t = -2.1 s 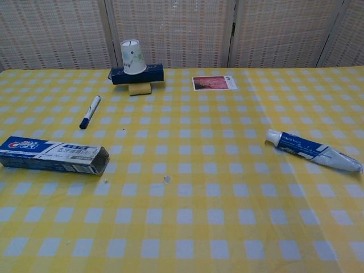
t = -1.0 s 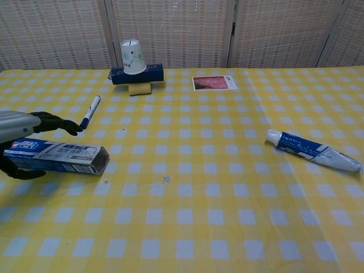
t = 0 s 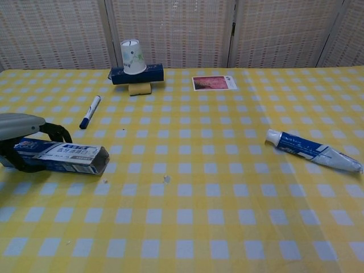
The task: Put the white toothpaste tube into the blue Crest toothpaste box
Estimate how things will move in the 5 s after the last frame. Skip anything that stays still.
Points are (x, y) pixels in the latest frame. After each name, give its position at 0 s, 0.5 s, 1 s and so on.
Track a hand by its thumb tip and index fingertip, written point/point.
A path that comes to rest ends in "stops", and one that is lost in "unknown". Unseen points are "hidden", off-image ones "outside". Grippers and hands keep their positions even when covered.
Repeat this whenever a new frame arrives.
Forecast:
blue Crest toothpaste box: (53, 155) (50, 158) (46, 152) (34, 147) (28, 142) (21, 137) (15, 133) (11, 130) (5, 125) (6, 128) (15, 134)
white and blue toothpaste tube: (313, 151) (313, 151) (313, 151) (313, 151) (313, 151) (313, 151) (311, 151) (307, 152) (297, 153) (284, 133) (270, 97)
left robot hand: (45, 167)/(72, 144) (48, 165)/(69, 142) (44, 161)/(63, 136) (31, 158)/(52, 129) (24, 154)/(45, 123) (16, 149)/(37, 118) (11, 145)/(32, 113) (8, 142)/(28, 110) (3, 138)/(22, 106) (2, 141)/(21, 108) (8, 148)/(29, 113)
right robot hand: outside outside outside (354, 147)/(332, 117) (332, 143)/(317, 119) (313, 145)/(303, 126) (302, 151)/(293, 133) (294, 155)/(287, 137) (283, 155)/(278, 138) (273, 133)/(272, 109) (265, 93)/(271, 63)

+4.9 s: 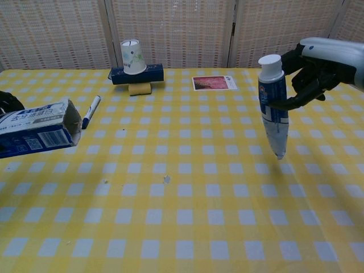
blue Crest toothpaste box: (11, 133) (30, 136) (58, 156) (82, 148) (86, 146) (99, 144) (105, 131) (101, 119) (94, 93) (92, 88) (94, 88)
white and blue toothpaste tube: (274, 106) (253, 60) (202, 17) (169, 9) (176, 5) (173, 6) (176, 3) (182, 6) (181, 11) (156, 31) (143, 31)
left robot hand: (4, 147)/(25, 113) (26, 149)/(44, 113) (53, 164)/(77, 122) (71, 158)/(93, 110) (72, 156)/(97, 109) (86, 155)/(108, 110) (92, 142)/(113, 100) (86, 129)/(106, 91) (77, 102)/(95, 71) (75, 98)/(92, 67) (75, 96)/(91, 65)
right robot hand: (268, 104)/(272, 72) (253, 49)/(265, 27) (219, 0)/(226, 0) (185, 0)/(193, 0) (191, 0)/(197, 0) (179, 0)/(187, 0) (179, 0)/(187, 0) (191, 0)/(194, 0) (209, 0)/(201, 0) (190, 0)/(182, 0) (178, 0)/(169, 0)

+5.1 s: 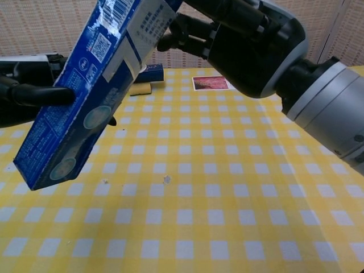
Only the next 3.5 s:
blue Crest toothpaste box: (94, 88) (85, 88) (83, 93) (80, 127) (82, 155) (86, 175) (91, 180) (92, 181)
left robot hand: (75, 96)/(91, 64) (68, 91)/(81, 62) (69, 97)/(83, 67) (75, 135)/(91, 99) (79, 163)/(96, 131) (83, 182)/(101, 148) (75, 184)/(108, 125) outside
right robot hand: (175, 0)/(167, 0) (210, 0)/(160, 0) (258, 3)/(203, 0) (301, 24)/(256, 1) (343, 63)/(294, 5) (349, 61)/(298, 4) (355, 66)/(305, 5) outside

